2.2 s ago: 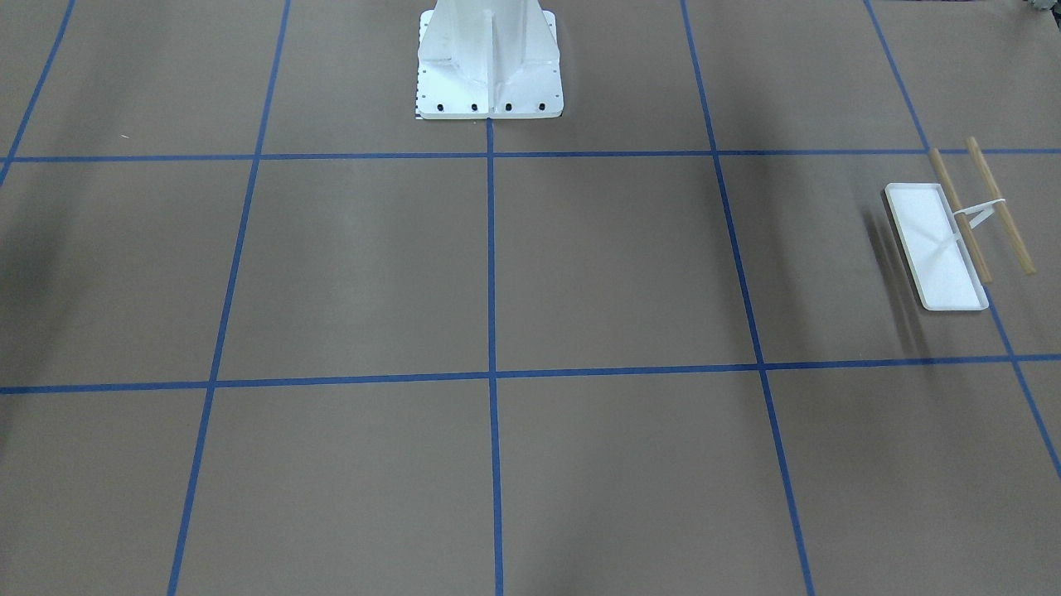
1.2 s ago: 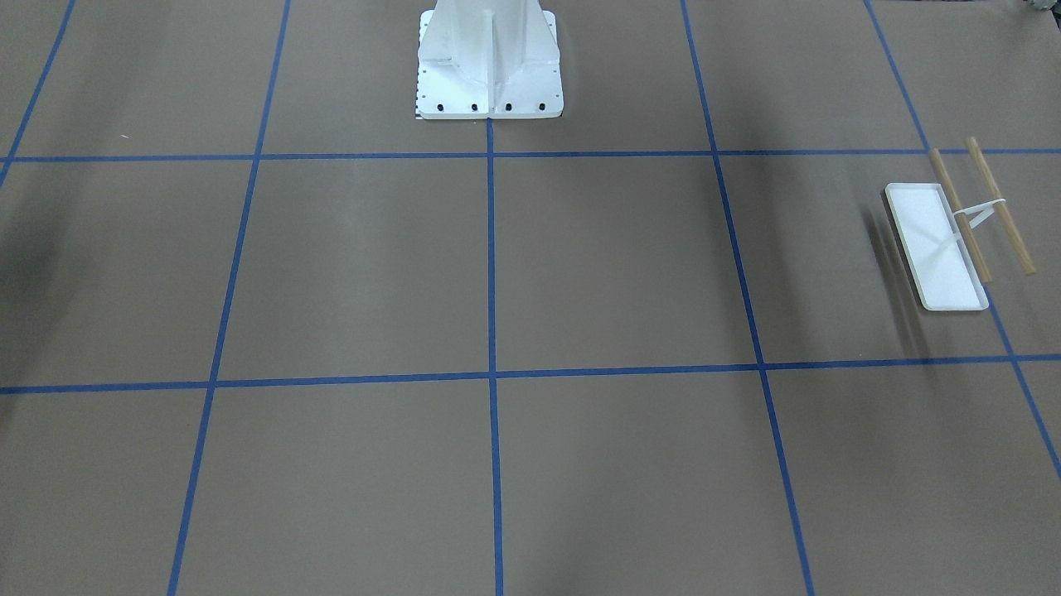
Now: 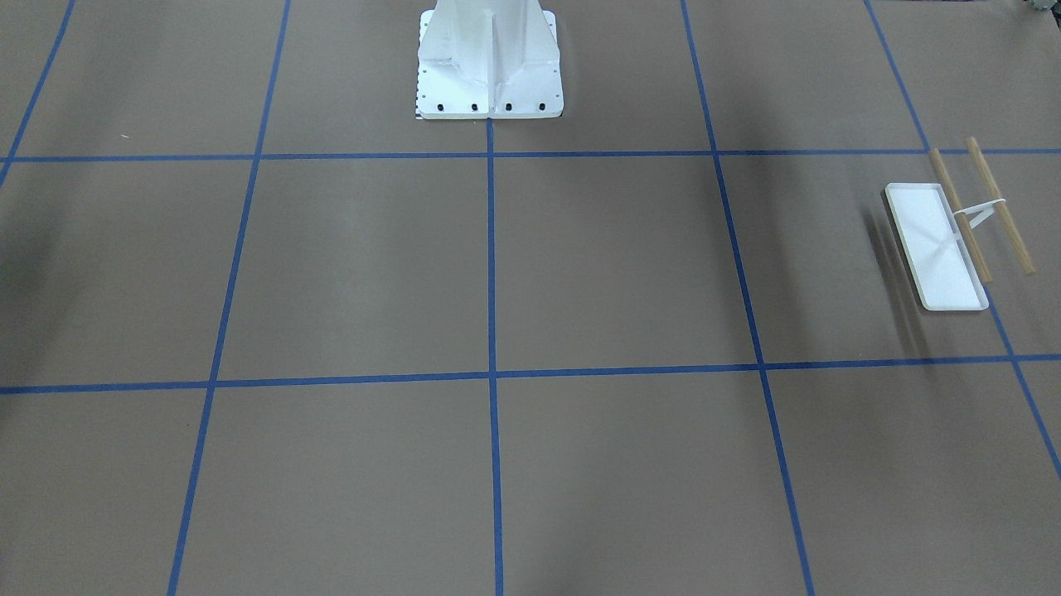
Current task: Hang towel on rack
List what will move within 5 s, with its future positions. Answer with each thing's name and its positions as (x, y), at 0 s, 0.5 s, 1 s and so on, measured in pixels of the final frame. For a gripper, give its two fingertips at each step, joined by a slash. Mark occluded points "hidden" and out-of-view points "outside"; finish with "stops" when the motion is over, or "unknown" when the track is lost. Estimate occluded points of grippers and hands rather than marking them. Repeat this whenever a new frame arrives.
blue towel: hidden hidden hidden hidden hidden (142, 262) (193, 232) (227, 217) (269, 196) (312, 171) (346, 152)
robot's left gripper: outside/(1059, 191) outside/(1059, 190) outside/(1056, 190) outside/(1045, 198) (1010, 220)/(972, 203) (879, 228)/(848, 230) (853, 259)/(821, 246) (819, 266)/(786, 234) (699, 227)/(674, 195) (618, 207)/(612, 196) (600, 199)/(618, 221)
robot's right gripper: outside outside outside outside outside (111, 217)/(108, 217) (163, 188)/(161, 189) (196, 174)/(193, 175) (242, 149)/(240, 150) (284, 118)/(282, 119) (324, 92)/(322, 93)

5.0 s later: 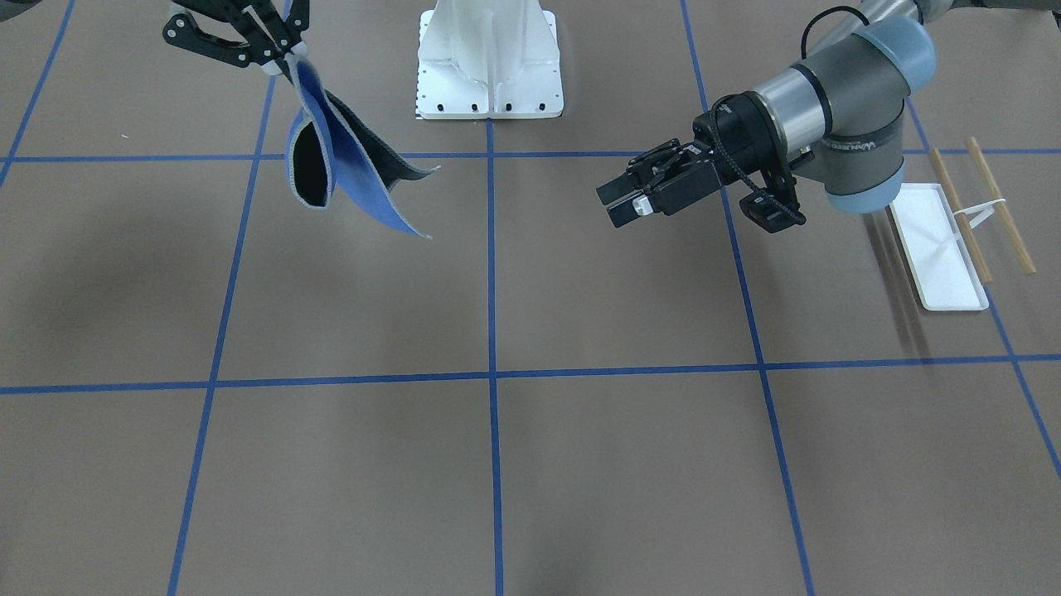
blue towel: (343, 152) (373, 147) (402, 142) (430, 137) (442, 133) (453, 129) (454, 125) (456, 120) (462, 114) (469, 107) (473, 96)
robot's left gripper: (600, 200)/(616, 219) (605, 199)/(624, 211) (599, 215)/(593, 172) (542, 163)/(543, 150) (519, 151)/(533, 175) (519, 141)/(537, 171) stops
robot's right gripper: (319, 93)/(317, 95) (348, 85)/(346, 87) (385, 79)/(384, 80) (411, 79)/(409, 81) (434, 73)/(432, 74) (436, 71)/(435, 72) (435, 71)/(433, 72) (440, 55)/(438, 56) (447, 52)/(445, 54) (455, 45)/(454, 46) (467, 26)/(465, 28)

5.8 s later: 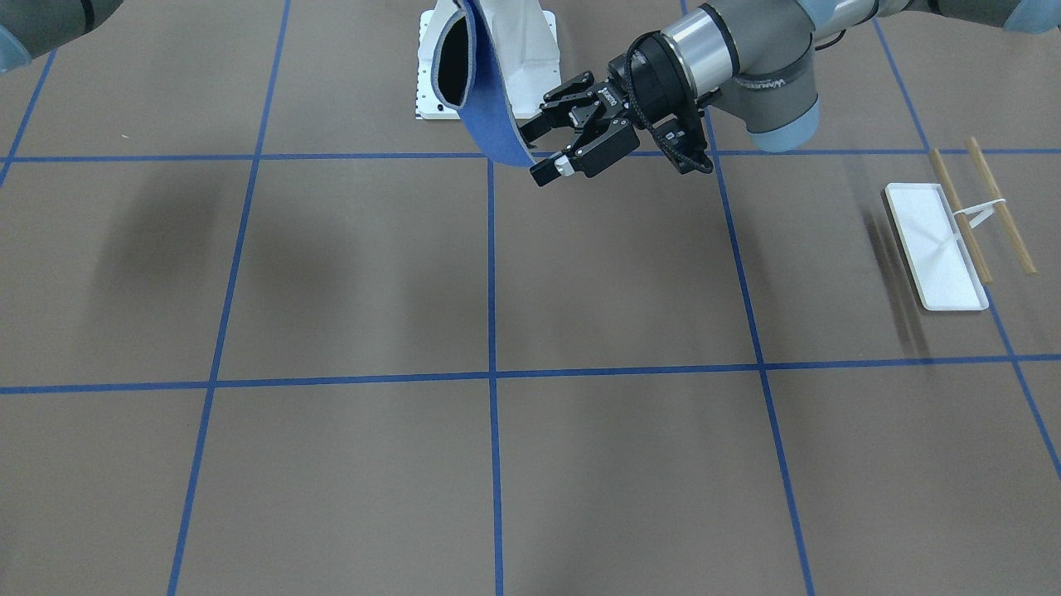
blue towel: (479, 79) (481, 79) (482, 82) (495, 103) (529, 152) (562, 201) (645, 229) (784, 233) (923, 238) (987, 232) (988, 218)
robot's left gripper: (516, 141)/(535, 177) (514, 139)/(531, 175) (505, 139)/(517, 169) (505, 150)/(505, 151) (515, 149)/(516, 149) (557, 181)/(557, 181) (677, 230)/(677, 229) (856, 261)/(856, 260) (1005, 233)/(1005, 233) (1045, 218)/(1046, 218) (1054, 195)/(1054, 195)
robot's right gripper: (474, 4)/(472, 6) (477, 4)/(475, 6) (479, 4)/(477, 5) (479, 3)/(477, 4) (475, 1)/(471, 4) outside/(404, 8) outside/(347, 26) (380, 14)/(300, 64) (356, 77)/(274, 114) (348, 92)/(264, 125) (334, 99)/(250, 131)

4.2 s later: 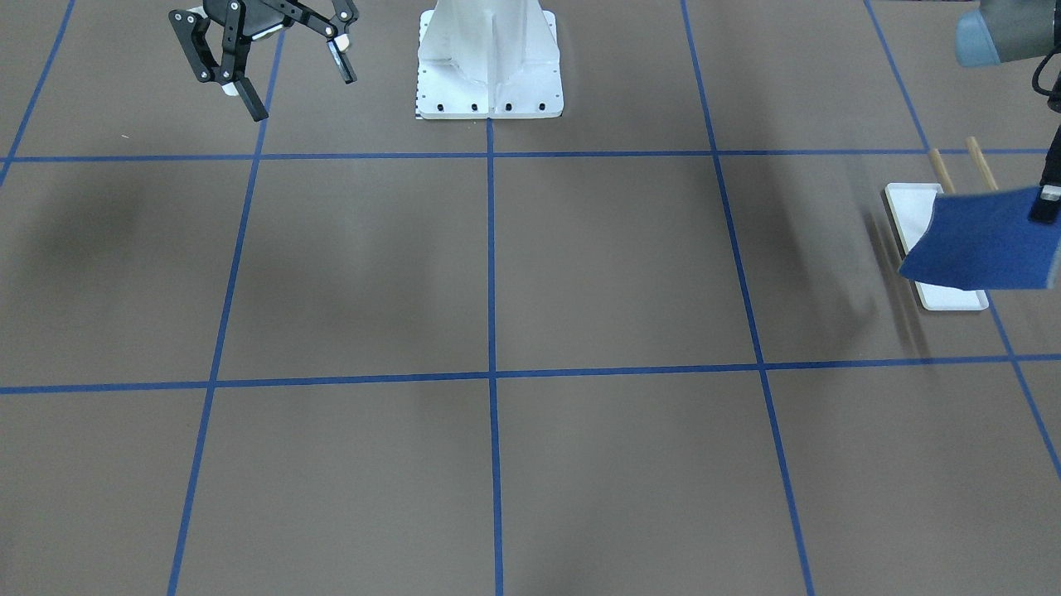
blue towel: (986, 240) (988, 226) (989, 211) (991, 202) (994, 200) (988, 197) (970, 201) stops
robot's left gripper: (1031, 224)/(1031, 224) (1049, 213)/(1049, 212) (1059, 185)/(1059, 185) outside outside outside outside outside outside outside outside
robot's right gripper: (352, 87)/(269, 122) (346, 93)/(263, 126) (305, 114)/(221, 141) (210, 154)/(119, 165) (140, 177)/(39, 180) (132, 180)/(28, 183) (127, 181)/(24, 183) (87, 178)/outside outside outside outside

